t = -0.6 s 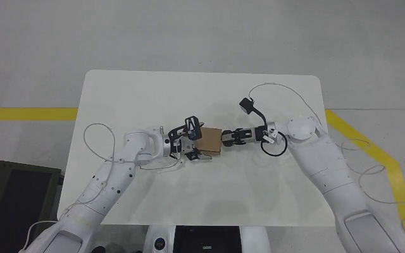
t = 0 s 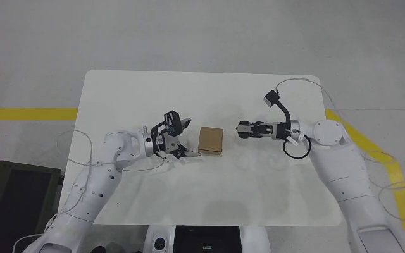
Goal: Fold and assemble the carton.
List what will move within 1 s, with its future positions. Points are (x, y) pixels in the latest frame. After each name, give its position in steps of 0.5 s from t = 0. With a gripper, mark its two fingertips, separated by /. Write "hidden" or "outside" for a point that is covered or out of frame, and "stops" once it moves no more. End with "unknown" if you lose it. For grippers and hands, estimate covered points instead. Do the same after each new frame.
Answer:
robot's left gripper: (189, 120)/(199, 156) (159, 90)/(180, 122) (141, 73)/(164, 101)
robot's right gripper: (236, 129)/(237, 129) (266, 107)/(266, 100) (290, 88)/(298, 79)

